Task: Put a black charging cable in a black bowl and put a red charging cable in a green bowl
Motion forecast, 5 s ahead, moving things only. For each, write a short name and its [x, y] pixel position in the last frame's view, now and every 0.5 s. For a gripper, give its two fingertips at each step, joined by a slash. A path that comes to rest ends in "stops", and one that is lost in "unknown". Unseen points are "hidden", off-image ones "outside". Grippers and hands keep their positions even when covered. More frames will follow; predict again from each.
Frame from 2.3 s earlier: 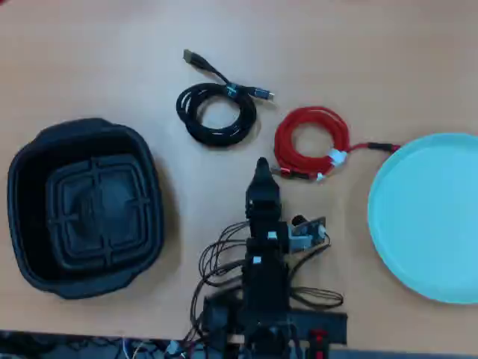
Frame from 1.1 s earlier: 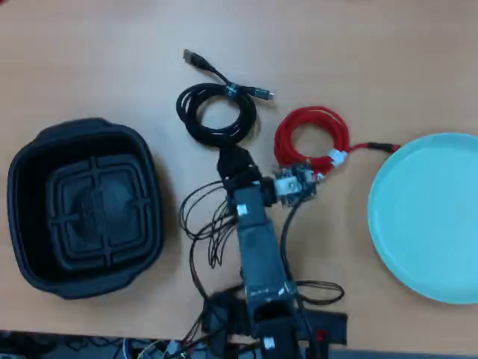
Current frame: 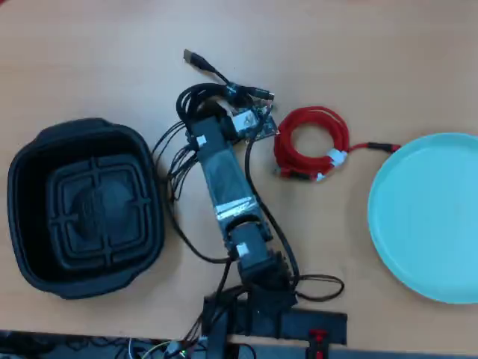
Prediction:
black charging cable: [218, 109] [218, 109] [218, 109] [218, 109] [217, 116] [215, 121] [197, 126] [157, 143] [116, 160] [81, 178] [74, 189]
black robot gripper: [211, 129]/[205, 107] [203, 134]/[194, 111] [203, 135]/[194, 112] [205, 135]/[197, 113] [205, 134]/[200, 119] [204, 130]/[201, 123] [190, 139]/[186, 132] [157, 168]/[152, 162] [123, 197]/[118, 191] [90, 204]/[84, 200] [87, 211]/[81, 207]

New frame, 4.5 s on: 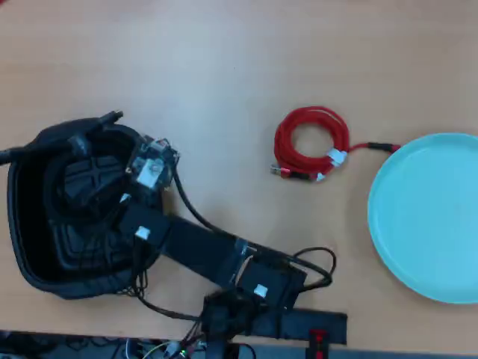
black charging cable: [81, 178] [74, 189] [85, 201] [96, 213] stops
black robot gripper: [90, 204]/[84, 200] [87, 211]/[81, 207] [91, 216]/[80, 210] [96, 221]/[79, 212] [107, 180]/[89, 168] [193, 155]/[183, 137] [252, 152]/[250, 130] [273, 156]/[274, 134] [291, 159]/[297, 135] [297, 162]/[302, 140] [297, 164]/[302, 141]

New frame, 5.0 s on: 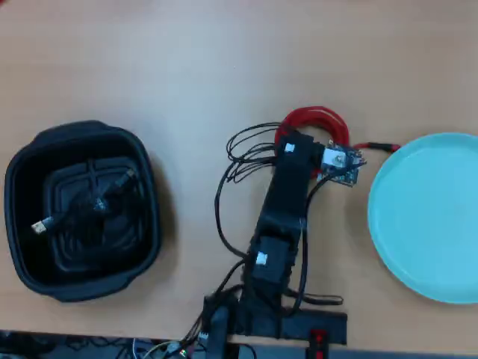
red charging cable: [315, 144] [315, 144] [315, 144] [312, 144] [311, 140] [330, 144] [367, 164] [406, 190] [418, 210] [431, 212] [451, 207]
black robot gripper: [297, 164]/[302, 141] [296, 165]/[301, 145] [296, 165]/[299, 149] [295, 162]/[297, 153] [293, 158]/[295, 149] [307, 160]/[310, 152] [337, 177]/[343, 170] [371, 200]/[379, 195] [387, 218]/[395, 214] [403, 221]/[411, 217] [424, 218]/[432, 214]

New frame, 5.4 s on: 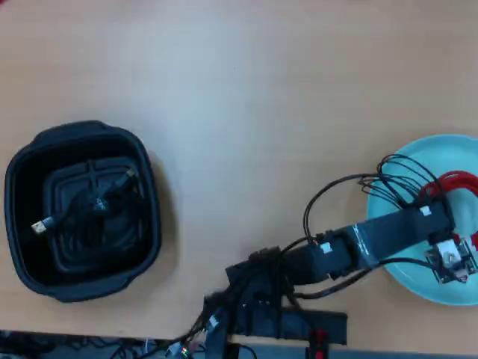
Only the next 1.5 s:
red charging cable: [458, 210] [460, 209] [470, 197] [469, 196]
black robot gripper: [432, 220]/[441, 216] [436, 219]/[453, 212] [451, 200]/[474, 188] [409, 191]/[429, 177]

